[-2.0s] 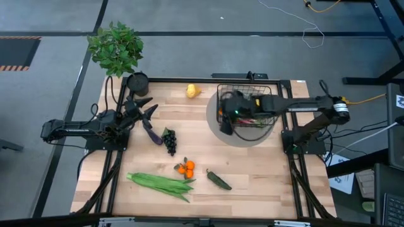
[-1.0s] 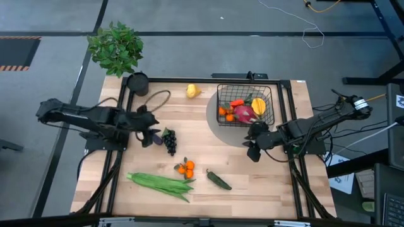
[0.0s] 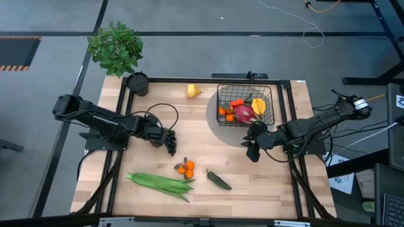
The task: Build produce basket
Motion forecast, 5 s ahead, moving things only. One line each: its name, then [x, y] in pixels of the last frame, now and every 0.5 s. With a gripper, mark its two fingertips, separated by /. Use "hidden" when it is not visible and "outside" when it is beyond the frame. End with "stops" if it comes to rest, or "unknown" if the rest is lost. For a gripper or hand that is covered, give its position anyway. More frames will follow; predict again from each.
purple eggplant: [153, 137] [144, 142] [141, 141] [144, 138] [156, 131] [168, 125] [184, 121] [202, 118] [221, 115] [229, 114] [229, 114]
robot's left gripper: [150, 133]/[156, 136] [149, 132]/[155, 134] [146, 134]/[151, 138] [145, 137]/[149, 142] [145, 143]/[148, 146] [167, 126]/[168, 127] [218, 103]/[219, 105] [238, 97]/[239, 100] [238, 96]/[239, 102] [193, 114]/[194, 120] [168, 129]/[167, 135]
robot's right gripper: [241, 145]/[243, 140] [241, 144]/[243, 139] [241, 144]/[243, 139] [241, 144]/[243, 139] [241, 144]/[243, 139] [245, 153]/[246, 148] [257, 161]/[259, 157] [256, 164]/[258, 159] [256, 163]/[258, 159] [254, 160]/[256, 156] [250, 153]/[252, 148]

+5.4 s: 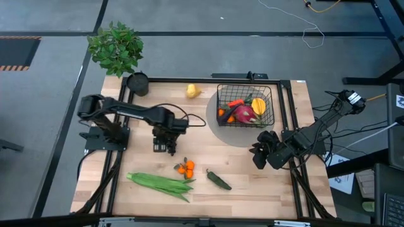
bunch of dark grapes: [169, 141] [169, 141] [169, 141] [170, 141] [170, 140] [171, 139] [172, 137] [188, 124] [213, 104] [229, 97] [231, 98]
robot's left gripper: [161, 134]/[161, 140] [173, 135]/[173, 141] [170, 136]/[171, 142] [169, 136]/[171, 141] [167, 134]/[171, 139] [166, 135]/[170, 140] [173, 132]/[173, 132] [189, 125]/[189, 125] [214, 104]/[214, 104] [236, 94]/[236, 94] [236, 93]/[236, 97]

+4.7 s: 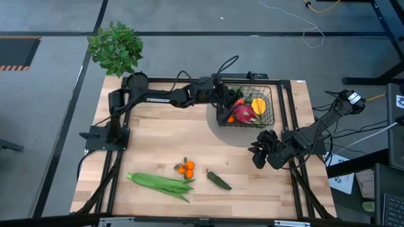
yellow pear: hidden hidden hidden [193, 91] [193, 91] [193, 91] [194, 94] [196, 99] [196, 100] [196, 101] [196, 107]
robot's left gripper: [236, 94]/[236, 95] [235, 92]/[236, 96] [230, 106]/[230, 110] [213, 113]/[213, 118] [193, 89]/[194, 92] [189, 76]/[189, 77] [191, 83]/[191, 83] [192, 100]/[192, 100] [194, 83]/[194, 83] [193, 92]/[193, 92] [188, 105]/[188, 105]

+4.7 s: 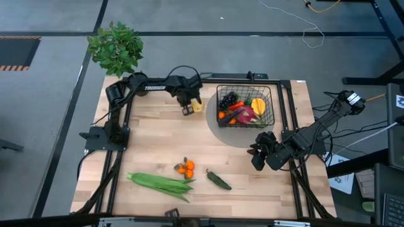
robot's left gripper: [187, 103]/[187, 103] [190, 102]/[190, 102] [191, 92]/[192, 94] [194, 99]/[194, 101] [189, 105]/[189, 107] [186, 112]/[186, 113] [189, 114]/[190, 116] [188, 111]/[191, 116] [189, 112]/[191, 117] [189, 113]/[192, 118] [191, 115]/[193, 120]

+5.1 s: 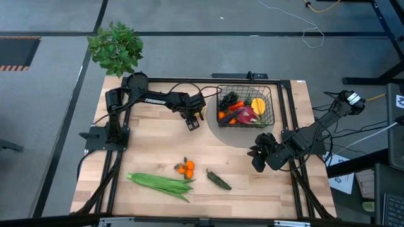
yellow pear: [199, 112] [198, 112] [201, 110] [222, 103] [228, 108] [226, 114] stops
robot's left gripper: [191, 115]/[194, 120] [190, 115]/[191, 116] [192, 109]/[192, 109] [210, 99]/[210, 99] [225, 100]/[225, 102] [217, 95]/[218, 99] [183, 112]/[183, 117] [160, 118]/[162, 122] [168, 118]/[170, 121] [169, 136]/[168, 141] [163, 133]/[163, 137]
robot's right gripper: [247, 154]/[250, 150] [247, 154]/[250, 150] [247, 156]/[250, 152] [247, 157]/[249, 152] [246, 157]/[249, 153] [246, 157]/[249, 153] [246, 157]/[249, 152] [246, 156]/[248, 151] [242, 150]/[244, 146] [225, 165]/[224, 159] [209, 171]/[210, 164]

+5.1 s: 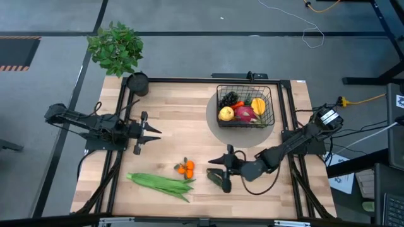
green cucumber: [219, 180] [219, 180] [219, 181] [220, 181] [222, 178] [222, 178] [221, 174] [227, 151] [243, 116] [260, 101] [264, 97]
robot's right gripper: [207, 169]/[208, 163] [209, 176]/[211, 170] [216, 186]/[218, 181] [220, 183]/[222, 178] [226, 181]/[227, 175] [225, 179]/[227, 174] [222, 175]/[223, 175] [227, 153]/[227, 153] [246, 114]/[246, 114] [258, 105]/[259, 104] [248, 107]/[255, 103]

